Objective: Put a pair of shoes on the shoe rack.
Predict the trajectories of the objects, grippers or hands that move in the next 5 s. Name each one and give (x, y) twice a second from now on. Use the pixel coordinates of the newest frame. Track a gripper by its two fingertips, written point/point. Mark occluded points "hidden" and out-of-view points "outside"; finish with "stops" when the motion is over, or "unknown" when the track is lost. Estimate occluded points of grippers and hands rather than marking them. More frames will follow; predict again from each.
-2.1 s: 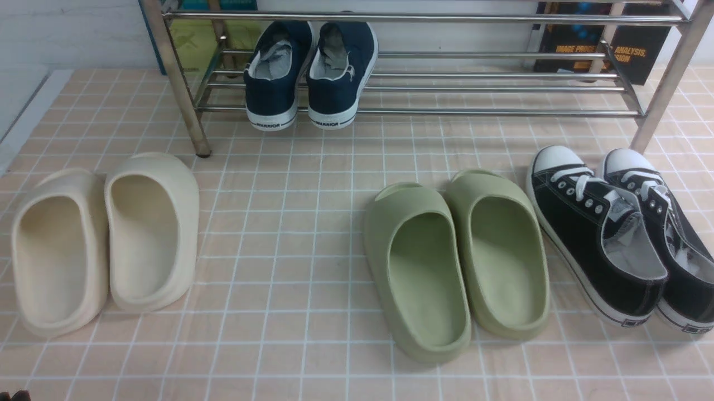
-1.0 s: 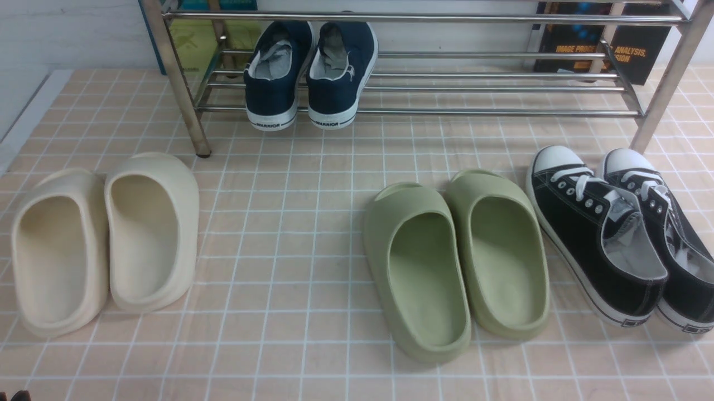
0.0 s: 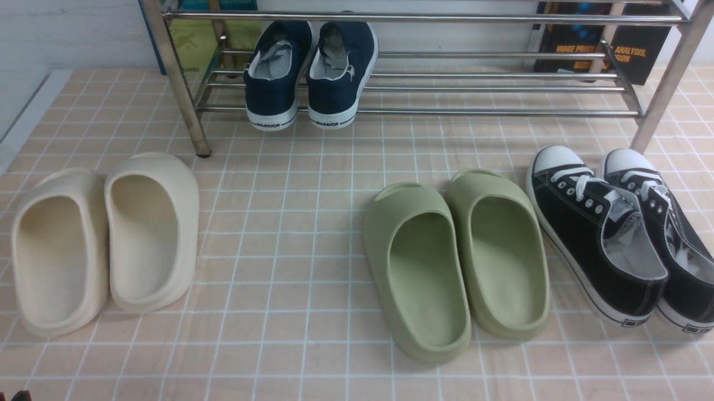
black canvas sneaker: (595, 235) (595, 235) (595, 235) (595, 235) (595, 235) (595, 235) (595, 235) (596, 236) (598, 231) (588, 198) (579, 165)
robot's right gripper: outside outside outside outside outside outside (636, 280)/(655, 274) (588, 296)/(621, 280) (622, 250)/(623, 250) (590, 201)/(591, 201) (567, 136)/(569, 135)

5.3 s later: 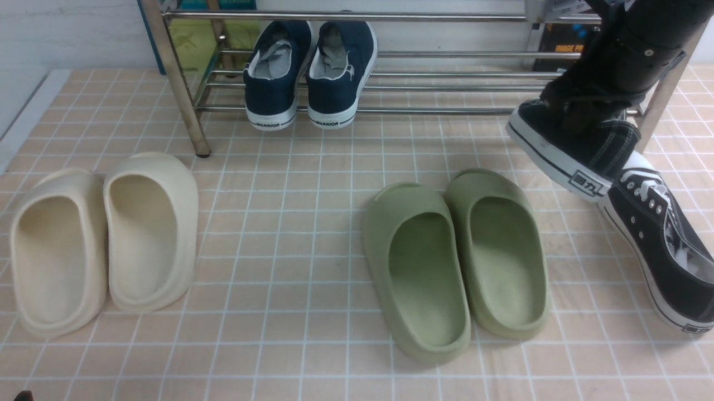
black canvas sneaker: (573, 147) (582, 121) (572, 96) (531, 78) (511, 73) (505, 78) stops
black canvas sneaker: (660, 239) (660, 239) (660, 239) (660, 239) (660, 239) (660, 239) (660, 239) (660, 239) (646, 200) (632, 162) (627, 129)
robot's right gripper: (567, 132)/(569, 131) (581, 109)/(584, 108) (582, 118)/(584, 117) (527, 84)/(529, 83) (505, 92)/(519, 83) (598, 58)/(652, 36) (674, 221)/outside (650, 294)/(684, 284) (675, 218)/(678, 218) (636, 177)/(637, 177) (624, 165)/(627, 164)

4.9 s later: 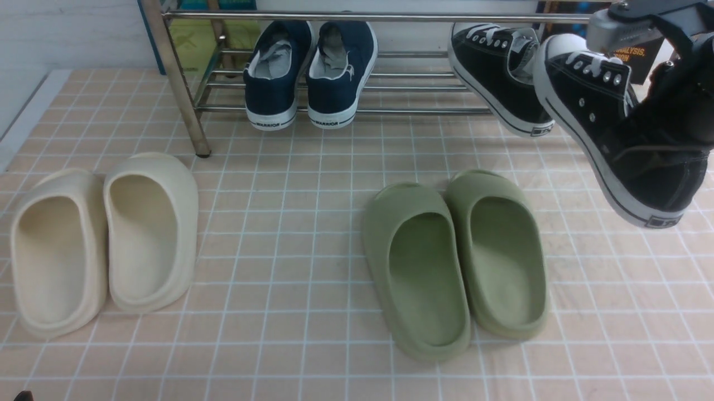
black canvas sneaker: (620, 130) (652, 121) (627, 126) (627, 126) (636, 124) (650, 134) (637, 145) (630, 112) (596, 86) (573, 81) (570, 84)
robot's right gripper: (620, 169)/(622, 168) (640, 173)/(642, 172) (604, 191)/(606, 190) (592, 173)/(595, 172) (643, 167)/(647, 165) (655, 185)/(658, 184) (634, 204)/(637, 203) (623, 162)/(626, 161) (580, 115)/(583, 114) (550, 113)/(552, 112) (552, 99)/(561, 94)

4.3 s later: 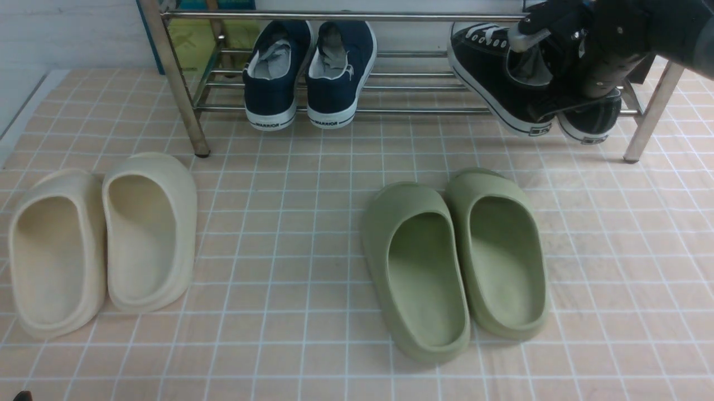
robot's right gripper: (557, 111)/(560, 110) (553, 110)/(556, 108) (562, 99)/(596, 80) (649, 78)/(649, 78) outside outside outside outside outside stops

